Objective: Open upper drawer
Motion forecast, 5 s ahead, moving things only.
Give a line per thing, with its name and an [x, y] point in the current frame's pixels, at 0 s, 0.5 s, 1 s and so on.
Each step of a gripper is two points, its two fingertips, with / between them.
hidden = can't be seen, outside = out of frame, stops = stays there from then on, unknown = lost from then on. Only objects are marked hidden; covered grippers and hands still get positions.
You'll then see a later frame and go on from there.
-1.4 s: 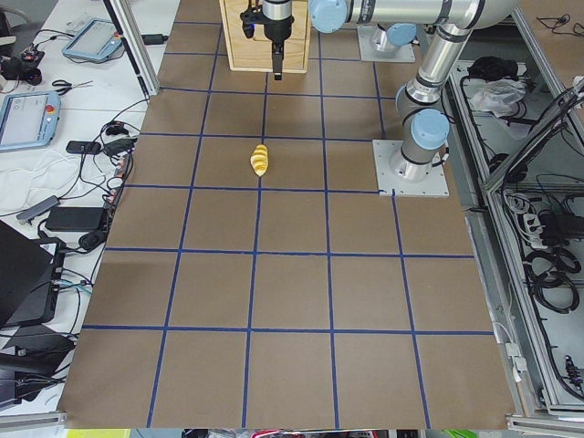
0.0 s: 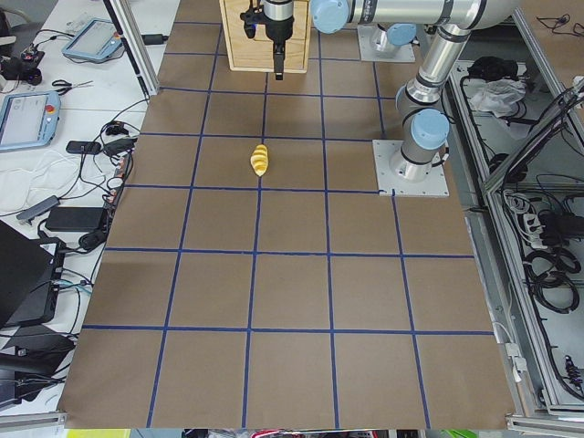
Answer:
black two-finger gripper: [279, 79]/[279, 73] [277, 78]/[277, 72] [275, 77]/[275, 71] [273, 71]/[273, 65] [269, 53]/[270, 47] [267, 40]/[268, 35] [266, 39]/[267, 33] [266, 38]/[266, 32] [266, 39]/[266, 34] [263, 41]/[264, 36] [260, 43]/[261, 38]

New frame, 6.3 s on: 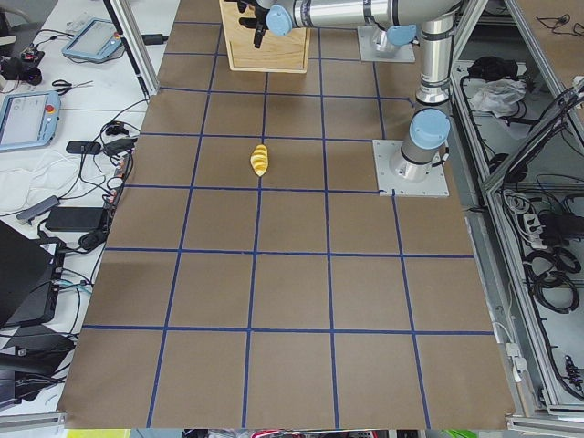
wooden drawer with black handle: [265, 23] [265, 24] [265, 26] [265, 28] [264, 29] [264, 31] [264, 32] stops
black two-finger gripper: [256, 48]/[257, 42] [255, 51]/[256, 45] [254, 54]/[255, 47] [253, 56]/[253, 50] [252, 59]/[252, 53] stops

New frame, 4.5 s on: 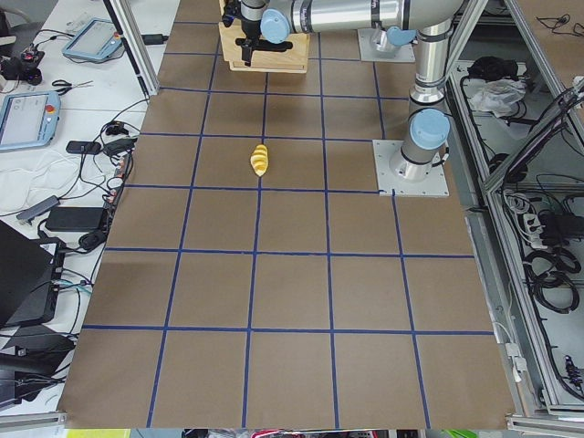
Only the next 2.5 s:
black two-finger gripper: [247, 66]/[247, 59] [249, 62]/[249, 56] [252, 59]/[252, 53] [257, 65]/[257, 58] [263, 72]/[263, 66] [267, 77]/[267, 70]

